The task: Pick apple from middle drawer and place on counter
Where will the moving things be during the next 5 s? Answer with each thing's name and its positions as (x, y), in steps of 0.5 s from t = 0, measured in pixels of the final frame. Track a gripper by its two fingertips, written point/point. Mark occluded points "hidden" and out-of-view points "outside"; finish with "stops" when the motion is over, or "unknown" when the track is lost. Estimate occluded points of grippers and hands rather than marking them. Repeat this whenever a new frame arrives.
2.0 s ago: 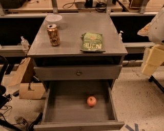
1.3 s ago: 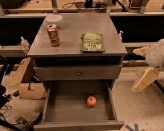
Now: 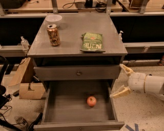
red apple: (91, 101) (91, 101) (91, 101) (91, 101) (91, 101) (91, 101) (88, 105) (85, 105) (85, 101) (97, 85) (106, 71)
robot gripper with yellow fingers: (120, 65)/(110, 96) (114, 72)/(105, 102) (109, 77)/(101, 106) (105, 82)/(98, 107) (101, 86)/(94, 110) (95, 93)/(89, 112) (89, 99)/(86, 110) (86, 99)/(83, 110) (86, 95)/(83, 107) (98, 80)/(95, 91) (107, 66)/(104, 77)

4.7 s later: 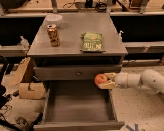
red apple: (101, 80) (109, 67) (117, 53) (121, 41) (118, 34) (107, 29) (96, 26) (93, 20) (93, 17) (88, 18) (82, 21)
robot gripper with yellow fingers: (102, 75)/(98, 86) (109, 61)/(106, 72) (117, 47)/(114, 58) (121, 36)/(118, 47) (118, 30)/(115, 40) (107, 25)/(104, 33) (95, 22)/(93, 28) (92, 17)/(90, 23) (91, 15)/(89, 20) (87, 15)/(83, 21) (81, 18)/(77, 23)

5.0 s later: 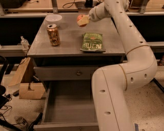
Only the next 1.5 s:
red apple: (82, 21) (79, 25) (77, 27) (77, 27)
robot gripper with yellow fingers: (81, 18)/(77, 23) (77, 23)/(74, 28) (76, 25)/(73, 30) (76, 24)/(73, 31)

